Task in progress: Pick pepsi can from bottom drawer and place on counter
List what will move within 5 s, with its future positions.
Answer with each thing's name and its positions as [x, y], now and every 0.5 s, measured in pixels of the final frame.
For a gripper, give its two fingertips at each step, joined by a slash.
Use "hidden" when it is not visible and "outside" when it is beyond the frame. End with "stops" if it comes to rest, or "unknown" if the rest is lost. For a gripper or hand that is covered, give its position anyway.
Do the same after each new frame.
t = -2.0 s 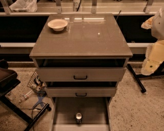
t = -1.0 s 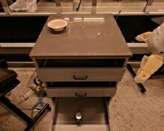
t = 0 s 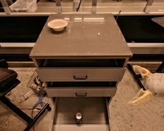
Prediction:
robot gripper: [133, 67]/[129, 104] [130, 74]/[127, 110] [129, 76]/[124, 112] [119, 86]/[115, 119] [113, 94]/[110, 125] [109, 98]/[107, 128] [108, 99]/[106, 128] [102, 102]/[100, 130] [95, 104]/[94, 130] [89, 107]/[88, 130] [85, 107]/[83, 130]

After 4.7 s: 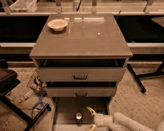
robot gripper: [87, 107]/[86, 130] [84, 107]/[82, 130] [83, 107]/[80, 130] [82, 106]/[80, 130] [82, 105]/[79, 128] [81, 105]/[79, 128] [78, 107]/[76, 128] [76, 111]/[74, 126] [75, 113]/[74, 124] [73, 114]/[72, 124] [74, 114]/[74, 124]

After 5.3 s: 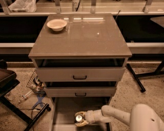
dark blue pepsi can: [79, 120] [87, 117] [92, 113] [94, 111] [95, 109] [100, 103] [104, 95] [105, 87] [106, 81] [108, 71] [109, 53]
robot gripper: [75, 115]/[75, 125] [83, 111]/[83, 121] [89, 106]/[88, 116] [91, 104]/[90, 114] [91, 102]/[90, 111] [96, 94]/[95, 104] [101, 86]/[99, 96] [102, 78]/[99, 88] [103, 71]/[100, 81] [104, 61]/[101, 70] [106, 43]/[101, 51]

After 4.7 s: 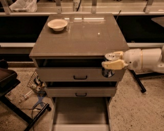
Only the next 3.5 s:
dark blue pepsi can: [109, 65] [109, 47] [107, 40] [104, 39] stops
robot gripper: [106, 56]/[102, 64] [106, 37]/[101, 45] [104, 31]/[100, 38] [101, 31]/[98, 38] [101, 31]/[97, 38] [101, 31]/[97, 38] [101, 29]/[97, 41] [101, 28]/[97, 44]

